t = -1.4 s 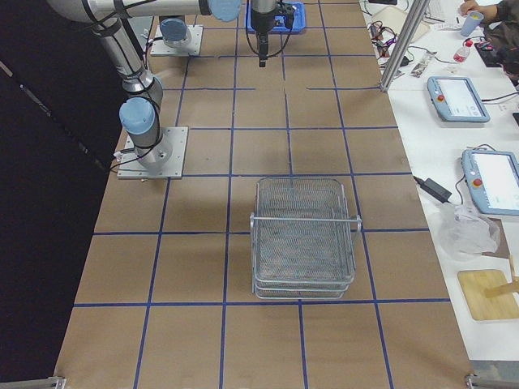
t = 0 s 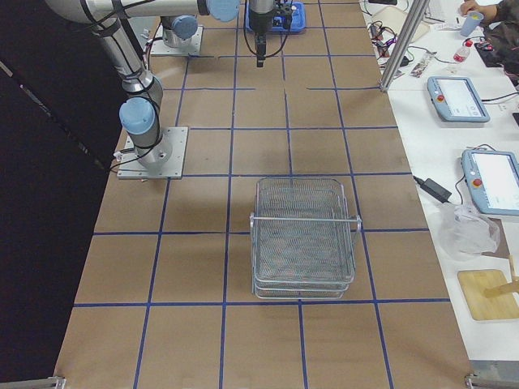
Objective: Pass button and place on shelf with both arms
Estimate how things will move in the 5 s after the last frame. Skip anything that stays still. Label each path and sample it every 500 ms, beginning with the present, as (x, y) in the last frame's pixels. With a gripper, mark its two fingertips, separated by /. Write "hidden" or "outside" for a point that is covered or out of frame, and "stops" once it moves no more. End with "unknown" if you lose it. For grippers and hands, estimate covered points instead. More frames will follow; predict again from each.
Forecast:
robot's left gripper: (272, 20)/(271, 27) (272, 22)/(272, 25) (284, 20)/(281, 24) (296, 29)/(290, 32) (297, 30)/(289, 31) (295, 35)/(286, 36) (296, 41)/(287, 41) (292, 46)/(283, 47) stops
robot's right gripper: (259, 51)/(260, 67) (258, 51)/(260, 67) (259, 51)/(261, 67) (268, 53)/(263, 69) (280, 43)/(267, 61) (291, 31)/(272, 47) (294, 32)/(272, 44) (303, 32)/(282, 45) (301, 42)/(281, 55) stops

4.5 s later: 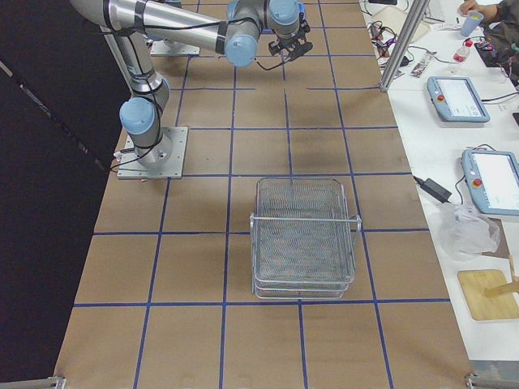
robot's left gripper: (292, 45)/(282, 46) (293, 44)/(283, 46) (292, 42)/(283, 44) (292, 43)/(283, 44) (292, 43)/(283, 44) (292, 42)/(282, 43) (296, 39)/(279, 42) (303, 31)/(283, 36) (303, 16)/(289, 24) outside/(282, 8) outside/(277, 1)
robot's right gripper: (301, 40)/(280, 52) (300, 41)/(279, 52) (300, 41)/(279, 52) (300, 39)/(280, 50) (299, 39)/(280, 49) (293, 43)/(283, 48) (294, 42)/(285, 47) (298, 47)/(289, 53) (302, 70)/(296, 79) (300, 105)/(298, 114) (301, 143)/(302, 153)

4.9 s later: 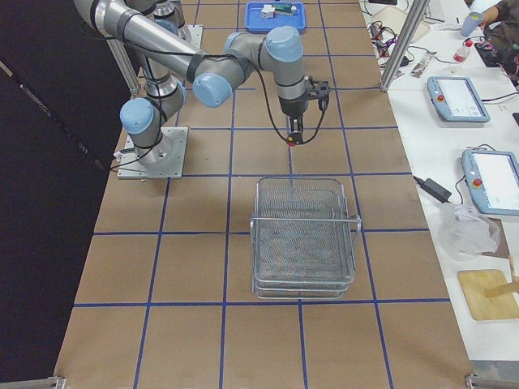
red push button: (292, 140) (294, 162) (297, 184) (295, 191) (291, 192) stops
robot's right gripper: (300, 135)/(300, 144) (304, 166)/(305, 176) (305, 181)/(307, 191) (300, 187)/(300, 197) (293, 177)/(294, 200) (272, 144)/(269, 167) (260, 98)/(260, 119) (256, 69)/(256, 87) (256, 58)/(256, 74) (263, 58)/(262, 74) (263, 59)/(263, 76)

